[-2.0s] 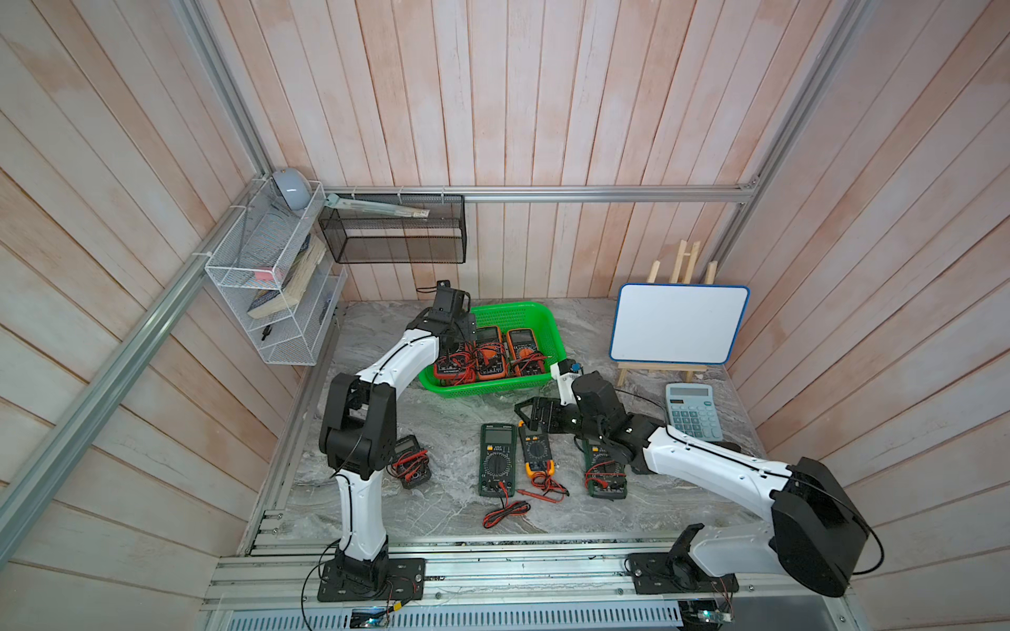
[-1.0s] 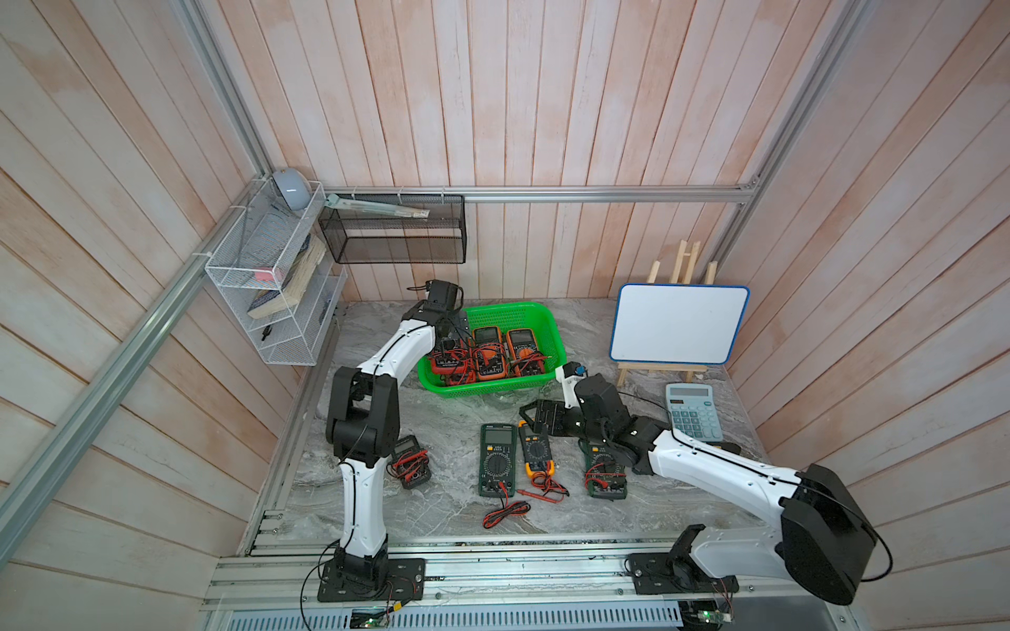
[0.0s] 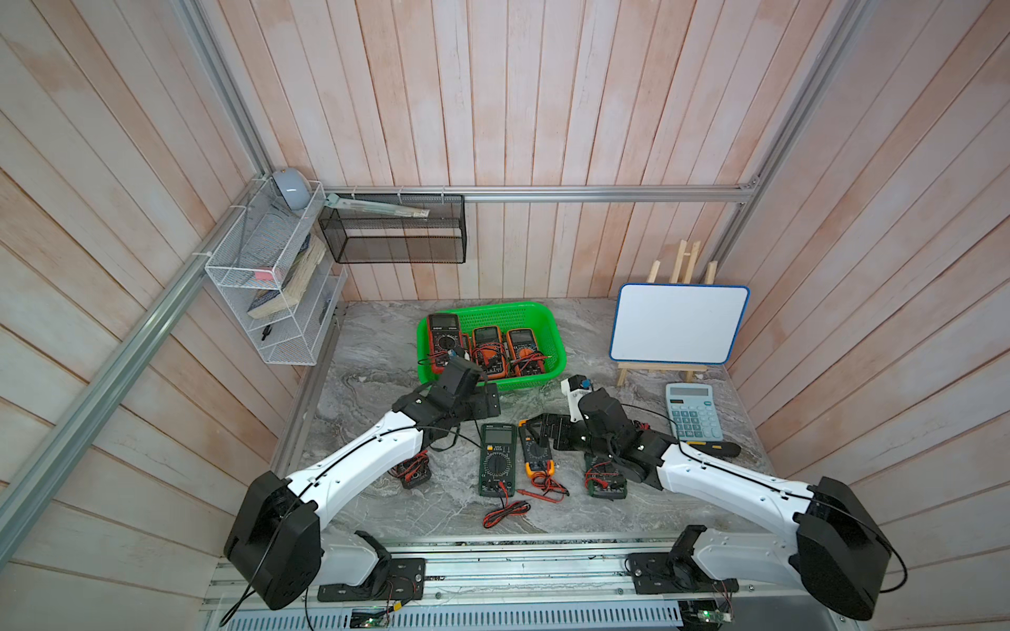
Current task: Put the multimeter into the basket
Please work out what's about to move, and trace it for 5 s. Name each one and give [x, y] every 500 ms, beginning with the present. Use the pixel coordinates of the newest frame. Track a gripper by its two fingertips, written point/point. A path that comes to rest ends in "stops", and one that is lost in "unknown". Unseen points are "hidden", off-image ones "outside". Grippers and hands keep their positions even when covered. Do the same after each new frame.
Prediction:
dark green multimeter with loose leads: [497, 459] [497, 459] [497, 459] [497, 459] [497, 453] [493, 424] [477, 357] [489, 321] [491, 327] [488, 339] [485, 342]
robot's left gripper: [458, 401]/[496, 396] [487, 444]/[526, 443] [483, 455]/[522, 456] [477, 461]/[516, 463] [478, 462]/[511, 463] [479, 429]/[515, 428] [455, 362]/[491, 357] [471, 312]/[504, 308] [472, 324]/[502, 322] [469, 335]/[498, 333] [465, 333]/[499, 330]
robot's right gripper: [527, 424]/[557, 426] [540, 434]/[570, 437] [540, 433]/[571, 438] [541, 433]/[572, 437] [540, 423]/[571, 428] [530, 407]/[560, 412] [532, 376]/[560, 383] [540, 369]/[568, 378] [538, 379]/[567, 386] [536, 383]/[566, 389] [547, 391]/[580, 397]

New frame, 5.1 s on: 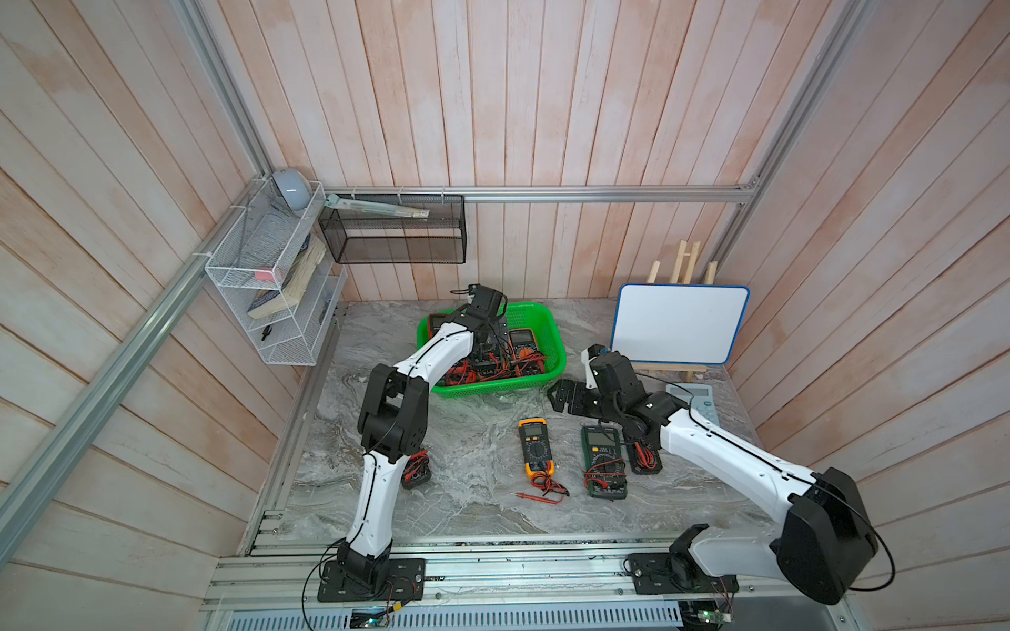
dark green multimeter wrapped in leads: [603, 462] [603, 462] [603, 462] [601, 462] [599, 461] [591, 440] [571, 398] [548, 362] [535, 342] [526, 335] [521, 342]
robot's left gripper: [464, 332]/[498, 329] [465, 308]/[502, 303] [477, 357]/[515, 354] [477, 390]/[514, 387] [474, 404]/[509, 398] [465, 411]/[500, 403] [459, 405]/[493, 395] [450, 391]/[484, 380] stops
robot's right gripper: [548, 393]/[582, 399] [565, 412]/[601, 417] [585, 443]/[623, 451] [587, 453]/[626, 461] [583, 454]/[619, 460] [575, 442]/[611, 448] [554, 385]/[589, 391] [528, 356]/[562, 359] [519, 333]/[551, 335] [507, 324]/[537, 325] [504, 334]/[535, 333]

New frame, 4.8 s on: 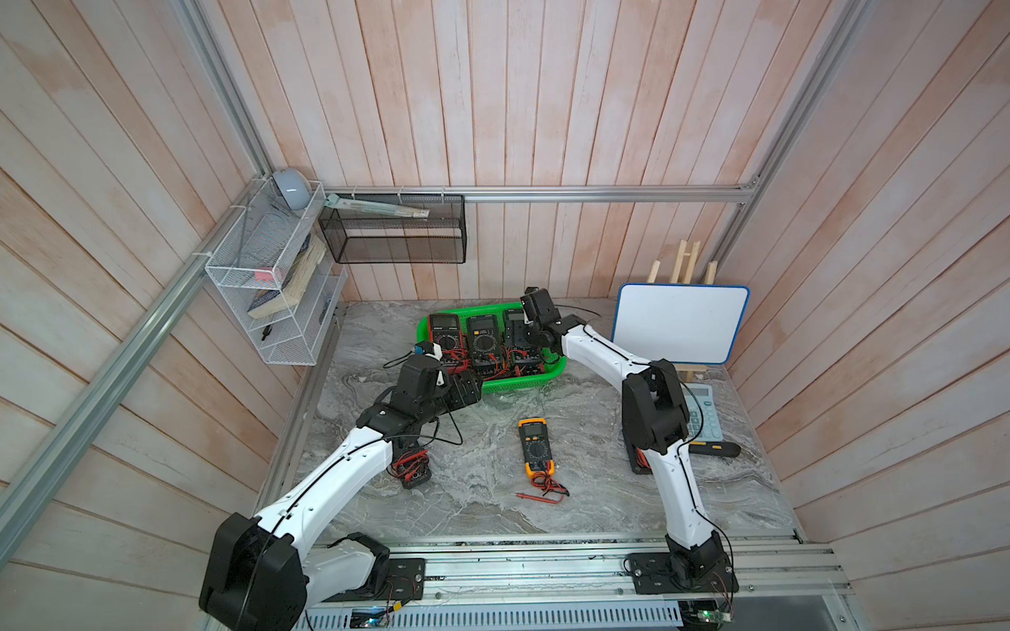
yellow multimeter: [537, 448] [537, 448] [537, 448] [537, 448] [537, 448] [537, 448] [536, 447] [530, 412] [525, 337] [513, 298] [497, 300]
robot's left gripper: [448, 391]/[481, 380] [448, 392]/[481, 380] [445, 400]/[478, 389] [447, 421]/[478, 409] [457, 436]/[488, 424] [457, 436]/[487, 423] [456, 435]/[487, 422] [451, 433]/[482, 419] [437, 422]/[468, 406] [435, 418]/[466, 402] [433, 415]/[464, 399]
robot's right gripper: [505, 334]/[535, 333] [501, 333]/[533, 331] [502, 335]/[537, 332] [513, 400]/[550, 394] [517, 438]/[553, 431] [518, 452]/[553, 444] [521, 452]/[547, 446] [508, 427]/[533, 420] [511, 337]/[535, 338] [495, 291]/[518, 295] [482, 298]/[504, 302]

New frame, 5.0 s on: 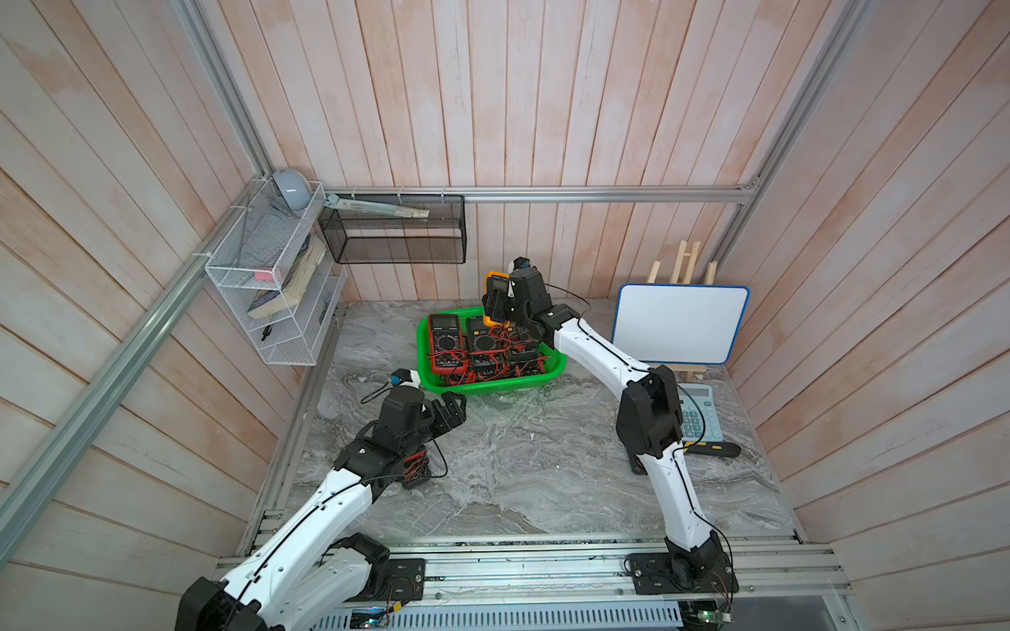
yellow multimeter: [497, 300] [481, 331] [483, 333] stops
small black multimeter with lengthwise leads: [641, 446] [641, 446] [641, 446] [641, 446] [641, 446] [641, 446] [641, 446] [639, 446] [637, 446] [628, 446] [617, 437]
robot's left gripper: [433, 415]/[464, 399] [432, 414]/[464, 398] [431, 411]/[463, 394] [432, 410]/[464, 393] [430, 408]/[462, 392] [429, 408]/[462, 392] [441, 410]/[475, 398] [488, 415]/[524, 411] [503, 410]/[538, 407] [503, 408]/[538, 405] [485, 396]/[519, 389]
robot's right gripper: [482, 298]/[504, 302] [467, 331]/[490, 331] [468, 333]/[492, 333] [464, 341]/[496, 340] [464, 338]/[497, 336] [471, 335]/[506, 333] [555, 357]/[591, 362] [633, 408]/[667, 427] [626, 432]/[659, 452] [608, 436]/[642, 452] [608, 438]/[634, 448]

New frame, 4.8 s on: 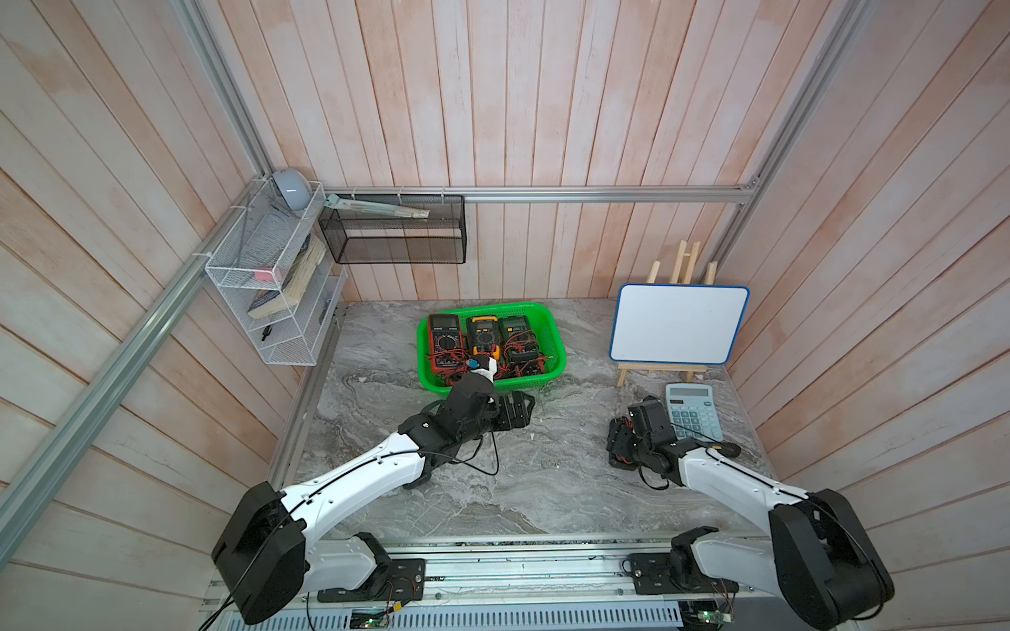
small black multimeter with lengthwise leads: [623, 443] [608, 428] [589, 405] [563, 366] [539, 342] [525, 335] [520, 336] stops
robot's left gripper: [498, 404]/[533, 400] [468, 391]/[502, 381] [449, 389]/[483, 378] [443, 389]/[476, 377] [432, 390]/[466, 377] [423, 390]/[457, 377] [420, 394]/[454, 380] [414, 402]/[449, 387] [398, 424]/[434, 404] [389, 455]/[425, 432] [389, 469]/[425, 446]
robot's right gripper: [610, 437]/[636, 448] [600, 438]/[626, 447] [575, 398]/[601, 404] [547, 363]/[573, 367] [524, 338]/[549, 338] [513, 334]/[538, 334] [505, 330]/[532, 330] [503, 329]/[534, 329] [502, 334]/[535, 333] [478, 400]/[510, 393] [459, 428]/[491, 419]

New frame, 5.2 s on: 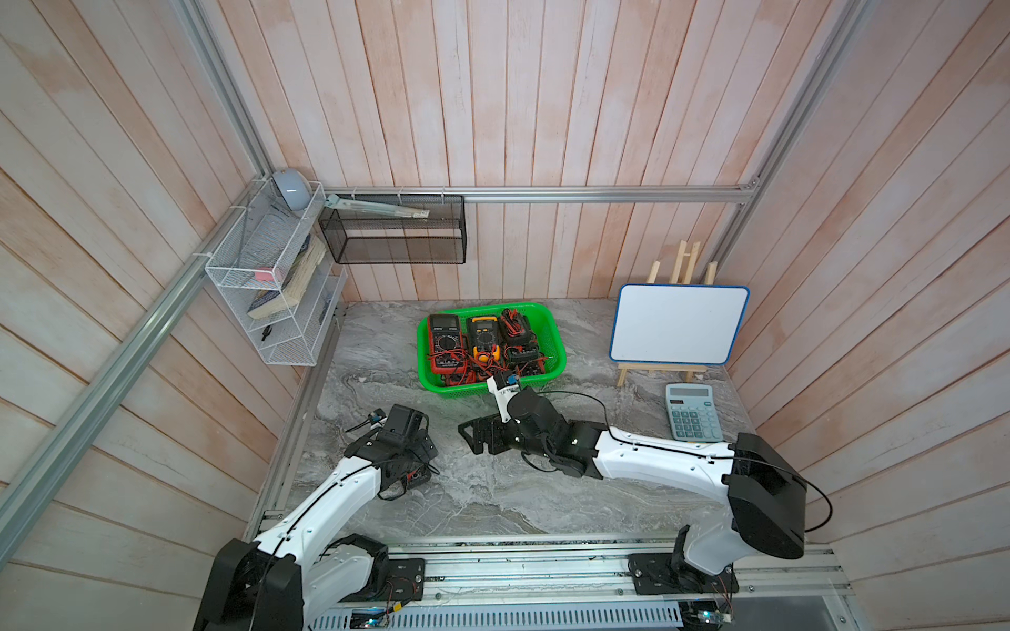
small black multimeter with crosswise leads: [412, 461] [413, 461] [417, 459] [419, 432] [426, 392] [441, 346] [454, 330] [458, 334] stops
robot's left gripper: [390, 470]/[426, 448] [395, 468]/[429, 446] [405, 464]/[431, 448] [407, 435]/[434, 420] [412, 394]/[441, 383] [425, 341]/[454, 335] [439, 323]/[466, 320] [437, 333]/[472, 329] [437, 321]/[473, 317] [416, 309]/[457, 300] [385, 365]/[428, 362]
robot's right gripper: [459, 428]/[491, 418] [460, 427]/[491, 418] [458, 419]/[491, 410] [474, 386]/[505, 382] [492, 364]/[521, 365] [502, 375]/[531, 377] [520, 378]/[549, 382] [530, 379]/[559, 384] [537, 379]/[566, 385] [565, 362]/[595, 370] [626, 362]/[663, 375]

